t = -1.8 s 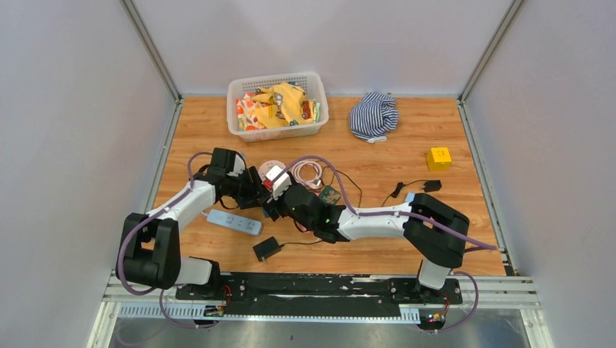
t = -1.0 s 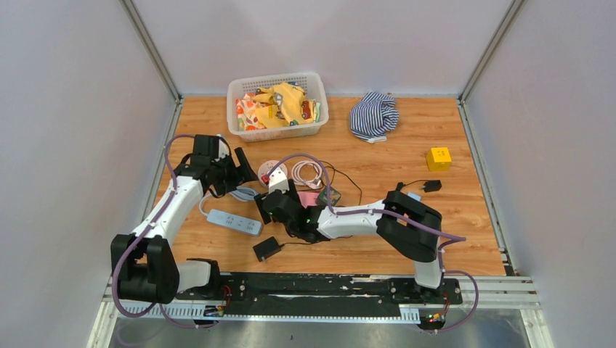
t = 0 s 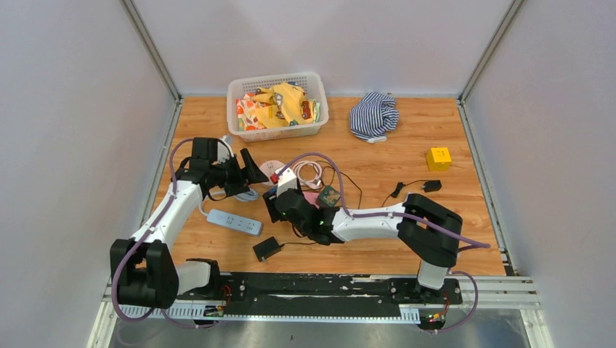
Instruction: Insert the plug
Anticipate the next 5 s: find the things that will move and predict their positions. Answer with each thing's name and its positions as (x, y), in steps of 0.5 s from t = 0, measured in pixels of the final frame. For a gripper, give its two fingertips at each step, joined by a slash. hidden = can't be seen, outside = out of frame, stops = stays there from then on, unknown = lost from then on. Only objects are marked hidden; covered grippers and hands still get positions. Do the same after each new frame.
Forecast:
blue cube socket: (272, 195) (273, 188) (273, 181) (276, 178) (278, 176) (276, 178) (275, 180) (281, 180) (300, 185) (308, 210) (310, 217)
robot's left gripper: (250, 188)/(268, 178) (265, 190)/(277, 176) (269, 183)/(275, 171) (269, 180)/(273, 167) (269, 178)/(273, 165) (268, 178)/(272, 166) (268, 180)/(273, 168) (267, 181)/(273, 165) (252, 172)/(267, 157) (237, 182)/(259, 173) (236, 186)/(259, 178)
robot's right gripper: (269, 203)/(285, 194) (269, 189)/(286, 182) (268, 180)/(286, 176) (269, 180)/(287, 174) (269, 189)/(288, 168) (274, 199)/(278, 174) (276, 191)/(277, 172) (277, 190)/(282, 172) (294, 196)/(303, 178) (304, 218)/(313, 200) (308, 224)/(320, 209)

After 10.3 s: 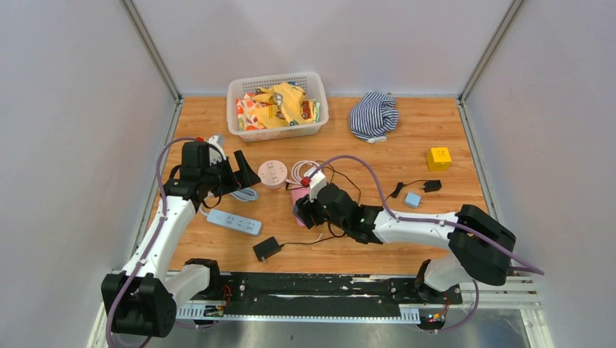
robot's right gripper: (299, 213)/(313, 202) (298, 213)/(312, 201) (299, 218)/(312, 206) (293, 215)/(306, 203) (298, 219)/(311, 206) (303, 221)/(315, 207) (303, 222)/(316, 206) (302, 220)/(322, 198) (342, 206)/(367, 204) (388, 219)/(408, 232) (388, 222)/(406, 238)

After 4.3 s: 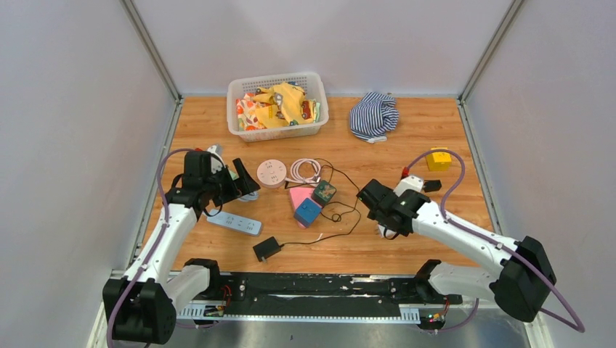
white plug adapter: (386, 230) (386, 230) (386, 230) (386, 230) (381, 226) (369, 217) (344, 196) (310, 178) (286, 166) (277, 161) (273, 160)
robot's left gripper: (237, 196)/(259, 186) (239, 196)/(260, 187) (239, 197)/(260, 187) (240, 197)/(261, 188) (244, 198)/(263, 189) (251, 197)/(269, 190) (267, 182)/(282, 178) (275, 177)/(287, 174) (274, 174)/(284, 171) (275, 168)/(282, 166) (275, 170)/(280, 169)
robot's right gripper: (380, 213)/(401, 224) (389, 223)/(407, 238) (384, 220)/(401, 236) (382, 223)/(397, 237) (383, 224)/(393, 232) (366, 208)/(377, 215) (340, 186)/(350, 192) (303, 167)/(311, 174) (279, 161)/(287, 168) (270, 157)/(278, 164) (267, 161)/(273, 165)

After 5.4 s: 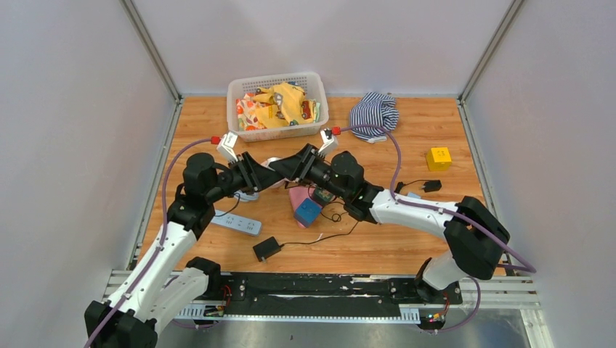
white plug adapter: (272, 163) (292, 177) (296, 183) (296, 187) (296, 191) (295, 193) (290, 192) hidden hidden hidden hidden
robot's left gripper: (277, 175)/(282, 173) (278, 179)/(286, 176) (285, 183)/(291, 181) (288, 186)/(295, 185) (294, 190)/(296, 189) (293, 188)/(295, 188) (283, 186)/(289, 187) (298, 189)/(304, 192) (306, 199)/(312, 202) (310, 201)/(316, 205) (311, 199)/(317, 203)
robot's right gripper: (270, 165)/(276, 167) (286, 181)/(293, 174) (294, 195)/(300, 183) (292, 198)/(297, 185) (289, 200)/(295, 188) (291, 206)/(305, 181) (327, 196)/(353, 188) (344, 198)/(371, 197) (350, 199)/(377, 202) stops

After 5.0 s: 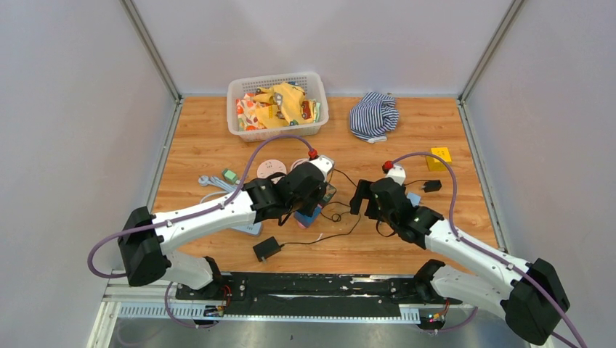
robot's left gripper: (311, 199)/(317, 203) (310, 200)/(317, 204) (311, 199)/(318, 203) (311, 200)/(317, 204) (313, 203)/(320, 206) (310, 202)/(316, 206) (308, 202)/(314, 205) (307, 202)/(313, 206) (307, 203)/(313, 206) (308, 203)/(314, 206) (298, 206)/(311, 215)
robot's right gripper: (352, 201)/(379, 204) (352, 201)/(379, 205) (352, 201)/(378, 205) (353, 201)/(379, 205) (354, 201)/(380, 206) (352, 203)/(378, 206) (331, 199)/(341, 200) (324, 204)/(331, 206) (325, 205)/(332, 207) (327, 205)/(333, 206) (329, 203)/(338, 205)

